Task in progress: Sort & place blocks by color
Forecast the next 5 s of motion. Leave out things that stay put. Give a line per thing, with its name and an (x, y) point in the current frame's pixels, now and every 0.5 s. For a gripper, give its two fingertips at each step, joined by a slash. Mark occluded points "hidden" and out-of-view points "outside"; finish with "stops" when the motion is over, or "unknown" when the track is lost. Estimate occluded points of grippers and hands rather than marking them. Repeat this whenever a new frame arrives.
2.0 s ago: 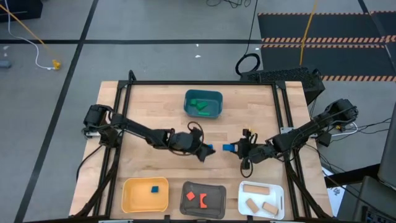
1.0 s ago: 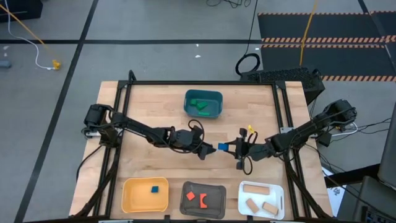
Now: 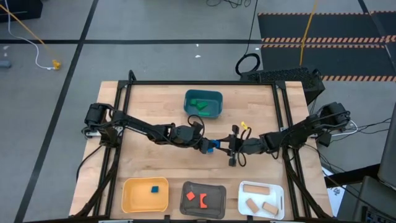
long blue block: (214, 144) (211, 144) (210, 151) (208, 158) (190, 178) (155, 195) (155, 199) stops
robot's left gripper: (213, 142)/(217, 145) (212, 143)/(213, 145) (210, 144)/(212, 145) (209, 152)/(210, 153) (191, 177)/(192, 178) (155, 193)/(157, 194) (149, 188)/(153, 191) (158, 182)/(164, 186) (169, 173)/(174, 178) (176, 159)/(180, 165) (177, 158)/(180, 164)
robot's right gripper: (215, 146)/(216, 141) (211, 146)/(212, 141) (213, 150)/(213, 144) (222, 149)/(224, 140) (218, 152)/(219, 143) (211, 147)/(215, 141) (213, 146)/(217, 140) (214, 150)/(216, 141) (212, 144)/(217, 139) (207, 147)/(213, 143) (205, 149)/(211, 144)

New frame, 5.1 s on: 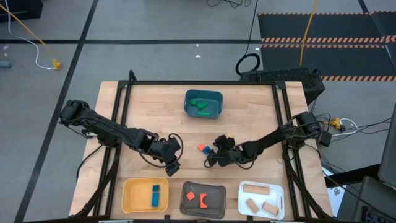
blue cube: (207, 150) (207, 150) (207, 149) (209, 148) (207, 148) (208, 148) (207, 146) (206, 143) (204, 140) stops
robot's left gripper: (177, 158)/(180, 165) (175, 158)/(178, 165) (175, 159)/(178, 166) (176, 158)/(180, 164) (176, 156)/(181, 162) (176, 155)/(181, 160) (176, 155)/(181, 160) (180, 153)/(185, 158) stops
robot's right gripper: (205, 149)/(212, 144) (205, 154)/(209, 144) (207, 158)/(206, 149) (206, 153)/(204, 143) (207, 152)/(205, 142) (210, 151)/(209, 143) (207, 149)/(208, 144) (206, 149)/(207, 145) (206, 148)/(207, 144) (207, 145)/(208, 137) (203, 144)/(201, 135)

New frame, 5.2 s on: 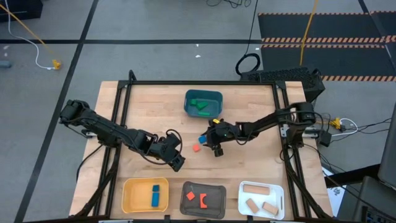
blue cube: (202, 139) (202, 139) (202, 139) (201, 141) (200, 144) (199, 144) (198, 145) (196, 145) hidden (179, 170) hidden
robot's left gripper: (180, 153)/(185, 158) (180, 153)/(185, 158) (180, 153)/(185, 158) (181, 150)/(186, 155) (192, 145)/(197, 149) (194, 144)/(200, 148) (196, 141)/(201, 144) (198, 142)/(200, 144) (197, 143)/(199, 144) (187, 150)/(190, 152) (170, 184)/(172, 186)
robot's right gripper: (201, 143)/(200, 135) (200, 142)/(199, 133) (201, 142)/(200, 135) (200, 140)/(200, 136) (198, 146)/(197, 141) (198, 147)/(197, 142) (195, 149)/(195, 144) (195, 150)/(194, 145) (196, 149)/(196, 138) (200, 153)/(201, 143) (199, 152)/(201, 143)

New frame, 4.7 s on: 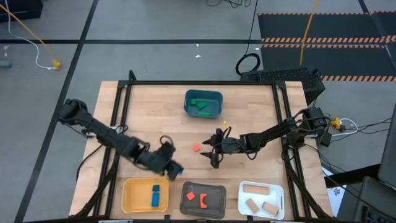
blue cube: (179, 170) hidden (148, 196) stops
red cube: (196, 147) (196, 147) (196, 147) (196, 147) (196, 147) (196, 147) (196, 147) (196, 147) (197, 147) (199, 148) (204, 160)
robot's left gripper: (182, 165)/(184, 167) (157, 190)/(160, 192) (142, 191)/(146, 192) (144, 193)/(147, 194) (164, 188)/(167, 190) (174, 177)/(176, 179) (177, 173)/(179, 175) (177, 173)/(179, 175) (177, 173)/(179, 175) (177, 173)/(179, 175) (180, 165)/(182, 168)
robot's right gripper: (199, 152)/(201, 143) (198, 153)/(201, 144) (198, 154)/(201, 146) (199, 154)/(201, 145) (197, 156)/(198, 146) (195, 149)/(196, 139) (195, 151)/(196, 141) (196, 151)/(196, 142) (192, 151)/(193, 144) (193, 149)/(194, 145) (198, 164)/(197, 159)

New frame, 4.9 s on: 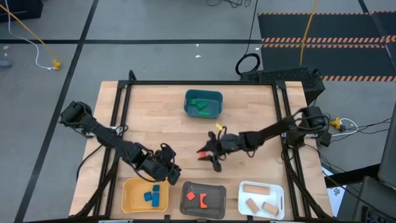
red cube: (202, 154) (209, 181) (206, 191) (204, 197) (204, 198) hidden (218, 200) stops
robot's left gripper: (179, 167)/(181, 170) (183, 156)/(185, 158) (184, 154)/(186, 156) (184, 156)/(185, 159) (183, 156)/(185, 159) (178, 150)/(179, 153) (158, 127)/(159, 131) (151, 119)/(153, 122) (149, 119)/(151, 122) (157, 135)/(158, 138) (162, 141)/(163, 144)
robot's right gripper: (197, 158)/(196, 153) (204, 187)/(202, 181) (206, 197)/(204, 191) (199, 204)/(198, 198) (200, 205)/(198, 196) (206, 192)/(205, 181) (218, 168)/(217, 157) (231, 154)/(230, 144) (235, 154)/(234, 145) stops

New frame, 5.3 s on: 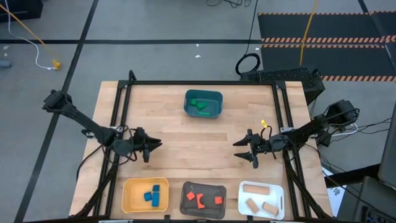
robot's right gripper: (235, 154)/(234, 145) (235, 154)/(234, 145) (235, 154)/(234, 145) (241, 149)/(238, 140) (253, 141)/(248, 132) (259, 138)/(254, 129) stops

